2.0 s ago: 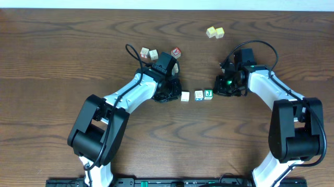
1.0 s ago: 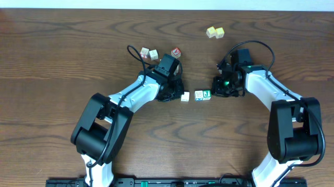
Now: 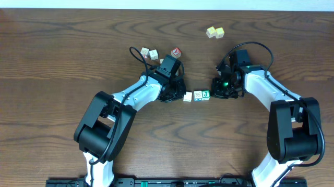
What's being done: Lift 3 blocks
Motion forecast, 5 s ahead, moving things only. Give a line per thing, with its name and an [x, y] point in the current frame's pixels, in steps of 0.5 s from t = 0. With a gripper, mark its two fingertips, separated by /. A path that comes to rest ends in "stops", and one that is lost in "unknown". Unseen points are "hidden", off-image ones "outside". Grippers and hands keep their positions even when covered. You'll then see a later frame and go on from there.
robot's left gripper: [182, 95]/[182, 95] [179, 92]/[180, 91] [186, 103]/[187, 102] [187, 100]/[188, 99] [191, 103]/[191, 103] [191, 99]/[192, 99] [194, 96]/[194, 96] [182, 87]/[183, 86] [178, 91]/[178, 91] [182, 91]/[182, 91] [181, 92]/[182, 92]

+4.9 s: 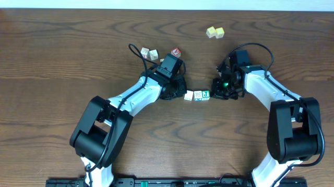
robot's left gripper: [182, 91]/[182, 91] [185, 94]/[185, 94] [185, 94]/[186, 94] [181, 96]/[182, 96] [144, 83]/[145, 83] [114, 87]/[115, 87] [110, 89]/[119, 85] [110, 90]/[120, 84] [115, 88]/[116, 87] [116, 88]/[117, 87] [118, 87]/[119, 87]
robot's right gripper: [211, 95]/[211, 95] [211, 95]/[211, 95] [211, 95]/[211, 95] [212, 96]/[212, 96] [234, 90]/[234, 90] [265, 88]/[269, 90] [255, 84]/[279, 96] [255, 84]/[279, 96] [254, 78]/[278, 90] stops

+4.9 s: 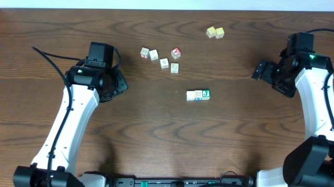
robot's left gripper: [116, 88]/[117, 88] [133, 87]/[134, 86] [161, 96]/[162, 95] [164, 90]/[164, 90] [165, 90]/[166, 90] [174, 95]/[174, 95] [180, 95]/[180, 94] [183, 97]/[183, 97] stops
robot's right gripper: [254, 76]/[278, 89] [248, 71]/[266, 83] [225, 90]/[225, 90] [223, 84]/[223, 84] [214, 87]/[214, 87] [213, 93]/[213, 93] [210, 93]/[210, 93] [209, 95]/[209, 95] [208, 95]/[208, 95] stops

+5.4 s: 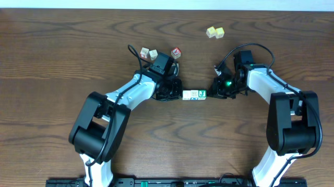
plain white block: [187, 95] [189, 91] [187, 91] stops
white picture block with blue side: [195, 95] [197, 92] [195, 91] stops
green letter J block: [202, 95] [204, 93] [204, 91] [204, 91] [204, 91] [204, 91] [204, 91] stops
robot's left gripper: [182, 96]/[183, 96] [183, 92]/[184, 92] [182, 91]/[183, 91] stops
robot's right gripper: [206, 94]/[206, 94] [206, 93]/[206, 93] [207, 91]/[207, 91] [207, 91]/[207, 91] [207, 91]/[207, 91] [206, 91]/[206, 91] [208, 88]/[208, 88] stops

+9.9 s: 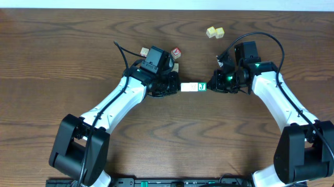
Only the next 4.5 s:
plain white block: [185, 87] [185, 87] [184, 88] [183, 92] [183, 96] [182, 99] stops
white picture block with blue side: [194, 87] [194, 87] [192, 86] [191, 91] [191, 96] [190, 99] stops
green letter J block: [202, 87] [202, 87] [200, 85] [199, 90] [198, 96] [198, 99] stops
robot's left gripper: [180, 88]/[181, 88] [180, 88]/[181, 88] [179, 90]/[180, 90] [178, 92]/[179, 92] [179, 98]/[179, 97] [177, 98]/[177, 98] [167, 102]/[167, 102] [125, 85]/[143, 80] [116, 94]/[137, 88] [116, 94]/[137, 88]
robot's right gripper: [206, 86]/[206, 86] [206, 86]/[206, 86] [204, 83]/[204, 83] [203, 89]/[203, 89] [202, 95]/[202, 95] [201, 99]/[201, 99] [211, 99]/[211, 99] [219, 91]/[245, 94] [227, 111]/[256, 113] [227, 111]/[256, 113]

